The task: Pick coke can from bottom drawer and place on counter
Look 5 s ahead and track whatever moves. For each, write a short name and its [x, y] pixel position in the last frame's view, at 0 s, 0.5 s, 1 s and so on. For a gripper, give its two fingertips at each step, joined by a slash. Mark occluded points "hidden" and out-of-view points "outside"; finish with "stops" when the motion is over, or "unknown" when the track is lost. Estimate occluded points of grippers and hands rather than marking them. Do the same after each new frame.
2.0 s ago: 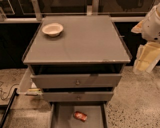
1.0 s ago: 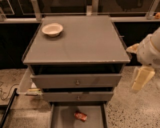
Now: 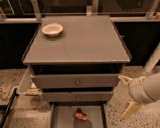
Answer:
robot gripper with yellow fingers: [119, 77]/[122, 118] [117, 80]/[120, 120] [111, 89]/[113, 125] [106, 94]/[106, 127] [101, 98]/[98, 127] [100, 99]/[98, 127] [100, 101]/[96, 127] [98, 102]/[93, 127] [96, 104]/[91, 127] [95, 105]/[90, 127] [93, 106]/[88, 127]

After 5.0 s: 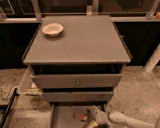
red coke can: [80, 117] [80, 117] [80, 117] [80, 117] [80, 117] [80, 117] [80, 118] [80, 118] [82, 117] [87, 114] [94, 110]
robot gripper with yellow fingers: [93, 106]/[88, 127] [91, 106]/[87, 127] [88, 107]/[85, 127] [85, 108]/[83, 127] [83, 109]/[82, 127] [82, 111]/[80, 126] [81, 113]/[80, 123] [81, 114]/[80, 122] [83, 113]/[82, 121] [89, 110]/[87, 119] [95, 106]/[94, 115]

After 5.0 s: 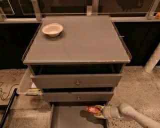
red coke can: [94, 110] [99, 106] [102, 103] [104, 102] [106, 100] [109, 89] [112, 78] [111, 67] [106, 59] [99, 50] [92, 42]
robot gripper with yellow fingers: [95, 106]/[94, 115] [100, 101]/[99, 111] [103, 98]/[102, 109] [105, 96]/[105, 108] [107, 95]/[108, 108] [110, 82]/[110, 97] [112, 70]/[113, 86] [111, 59]/[112, 75] [106, 51]/[108, 67] [99, 42]/[101, 56] [93, 35]/[94, 48]

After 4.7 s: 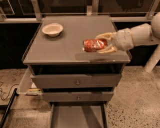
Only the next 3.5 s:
red coke can: [95, 45] [91, 41] [90, 39] [90, 39] [89, 40] [89, 40] [88, 41] [87, 43]
robot gripper with yellow fingers: [96, 38]/[97, 51] [92, 34]/[92, 47] [92, 32]/[90, 44] [92, 33]/[90, 44] [91, 34]/[88, 45] [91, 35]/[87, 45] [90, 36]/[87, 46] [90, 37]/[86, 49]

